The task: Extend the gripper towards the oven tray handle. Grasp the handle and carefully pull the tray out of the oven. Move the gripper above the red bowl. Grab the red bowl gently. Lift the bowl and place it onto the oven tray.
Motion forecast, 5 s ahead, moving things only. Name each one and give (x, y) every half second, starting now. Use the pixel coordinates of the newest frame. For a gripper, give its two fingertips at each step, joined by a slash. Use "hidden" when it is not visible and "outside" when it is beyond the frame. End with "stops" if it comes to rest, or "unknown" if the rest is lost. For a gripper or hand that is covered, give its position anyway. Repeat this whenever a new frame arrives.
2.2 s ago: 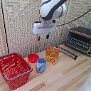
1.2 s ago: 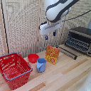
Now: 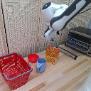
gripper: (59, 34)/(54, 40) (62, 35)/(58, 42) (69, 35)/(65, 42) (74, 35)/(71, 42) (76, 34)/(73, 41) (76, 36)/(74, 42) (80, 38)/(77, 44) (82, 40)/(79, 45) (83, 42)/(82, 44) (83, 42)/(82, 43) (82, 42)/(82, 43)

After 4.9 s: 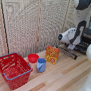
dark ribbed oven tray: (83, 41) (82, 41) (80, 41) (78, 43) (77, 43) (77, 43) stops
gripper: (83, 42)/(82, 43) (81, 43)/(81, 43) (78, 44)/(77, 44) (74, 45)/(74, 45) (75, 45)/(73, 47) (74, 42)/(70, 46) (72, 34)/(68, 40) (70, 29)/(65, 35) (68, 30)/(63, 36) (66, 33)/(60, 38) (63, 35)/(56, 39)

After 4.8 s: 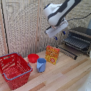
red bowl: (33, 58) (33, 58) (33, 58) (33, 58) (33, 58) (33, 58) (33, 58) (33, 58) (33, 58) (33, 58) (32, 55)
gripper: (65, 34)/(58, 39) (61, 35)/(53, 39) (54, 35)/(46, 37) (47, 38)/(39, 39) (42, 43)/(34, 44) (41, 46)/(33, 47) (41, 49)/(33, 50) (42, 55)/(34, 56) (42, 58)/(34, 59) (40, 58)/(35, 59) (37, 58)/(37, 58)

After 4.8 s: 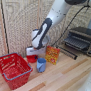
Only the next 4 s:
red bowl: (32, 58) (32, 51) (31, 43) (36, 34) (44, 28) (53, 26) (63, 27) (71, 31) (75, 37)
gripper: (38, 59)/(37, 59) (37, 55)/(37, 55) (37, 44)/(37, 44) (41, 33)/(41, 33) (50, 28)/(50, 28) (59, 27)/(59, 27) (70, 28)/(69, 28) (78, 31)/(78, 31) (82, 39)/(82, 39)

